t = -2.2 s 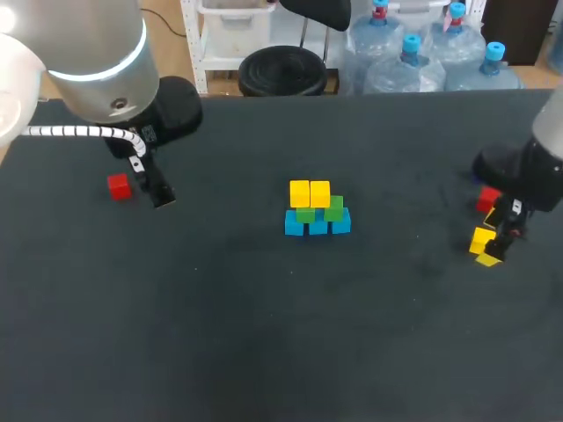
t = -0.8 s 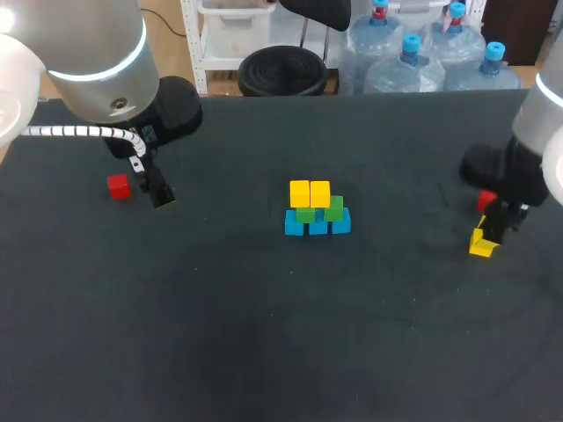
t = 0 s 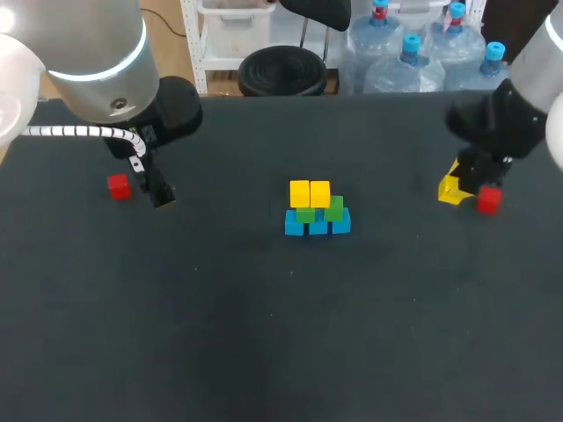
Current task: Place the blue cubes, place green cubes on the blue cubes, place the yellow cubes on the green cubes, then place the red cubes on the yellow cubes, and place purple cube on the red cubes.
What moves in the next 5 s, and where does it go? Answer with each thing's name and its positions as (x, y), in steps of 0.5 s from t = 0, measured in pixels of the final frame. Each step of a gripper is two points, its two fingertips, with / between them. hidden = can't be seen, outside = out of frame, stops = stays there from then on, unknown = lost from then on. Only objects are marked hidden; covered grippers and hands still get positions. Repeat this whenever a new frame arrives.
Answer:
yellow cube: (451, 190) (445, 187) (443, 187) (430, 185) (401, 178) (386, 176) (371, 181) (362, 186) (356, 186) (350, 186) (349, 189)
robot's right gripper: (454, 194)/(454, 179) (448, 192)/(448, 177) (448, 191)/(448, 177) (435, 189)/(431, 174) (402, 181)/(396, 168) (386, 177)/(381, 165) (374, 184)/(370, 173) (365, 187)/(361, 176) (359, 187)/(355, 176) (352, 188)/(349, 178) (351, 190)/(348, 180)

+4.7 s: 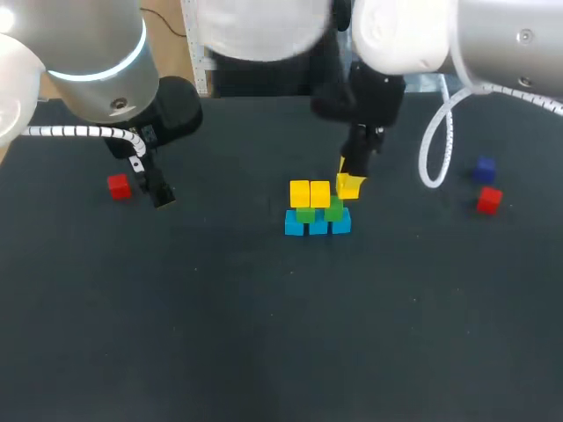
robot's right gripper: (350, 188)/(347, 177) (351, 192)/(348, 182) (351, 193)/(348, 184) (348, 193)/(345, 183) (348, 193)/(345, 183) (349, 191)/(347, 182) (345, 191)/(343, 181) (344, 192)/(341, 182) (342, 194)/(339, 185) (342, 195)/(339, 186) (344, 200)/(339, 185)

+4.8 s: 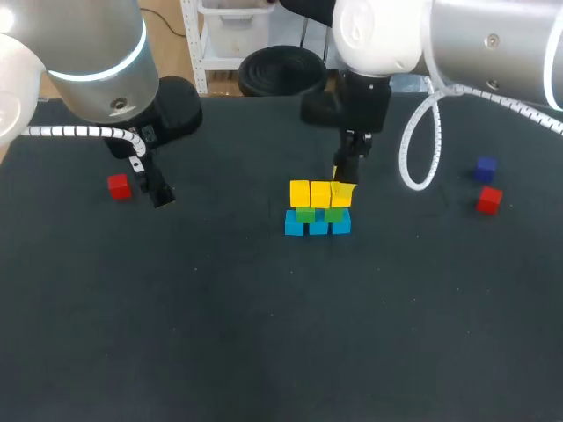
robot's right gripper: (342, 196)/(340, 186) (346, 205)/(338, 179) (349, 187)/(342, 158) (386, 161)/(380, 129) (416, 161)/(415, 126) (438, 166)/(441, 130) (455, 184)/(463, 150) (491, 190)/(500, 154) (495, 187)/(507, 149) (502, 203)/(509, 165) (499, 226)/(496, 188)

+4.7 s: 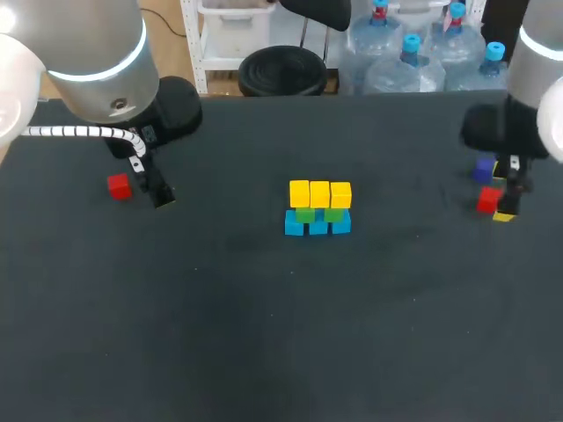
red cube: (489, 200) (489, 200) (489, 200) (489, 200) (489, 200) (483, 198) (477, 196) (472, 194) (474, 197) (464, 190) (441, 172)
robot's right gripper: (501, 218)/(499, 179) (503, 228)/(504, 190) (492, 225)/(497, 187) (493, 220)/(502, 184) (491, 214)/(498, 189) (492, 208)/(494, 195) (478, 207)/(478, 194) (478, 201)/(476, 186) (482, 205)/(481, 189) (474, 201)/(472, 185) (450, 178)/(446, 161)

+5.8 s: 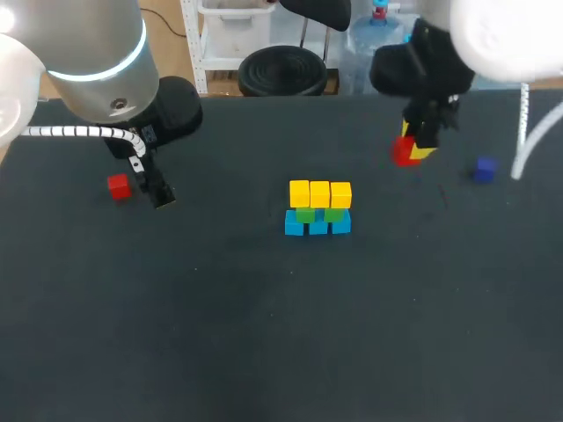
red cube: (406, 152) (384, 159) (365, 157) (349, 162) (340, 168) (336, 171) (333, 174) stops
robot's right gripper: (417, 156)/(411, 142) (392, 162)/(388, 151) (373, 161)/(369, 150) (356, 165)/(353, 154) (347, 170)/(344, 159) (343, 173)/(340, 163) (339, 178)/(336, 168) (340, 183)/(337, 173) stops

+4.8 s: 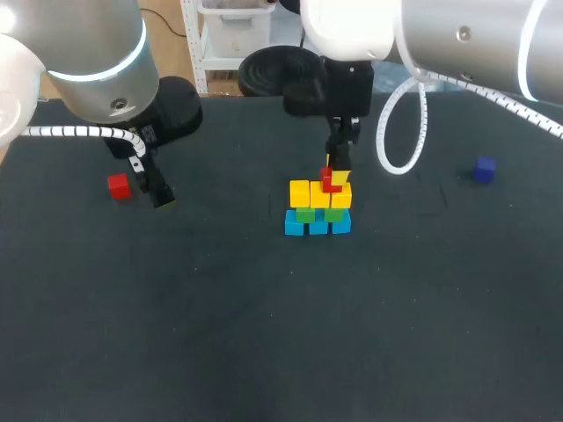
robot's right gripper: (338, 183)/(335, 173) (337, 182)/(334, 173) (334, 184)/(332, 173) (341, 188)/(339, 175) (340, 187)/(338, 174) (337, 190)/(335, 176) (338, 189)/(336, 175) (337, 187)/(335, 173) (338, 187)/(335, 172) (338, 191)/(334, 170) (338, 190)/(331, 148)

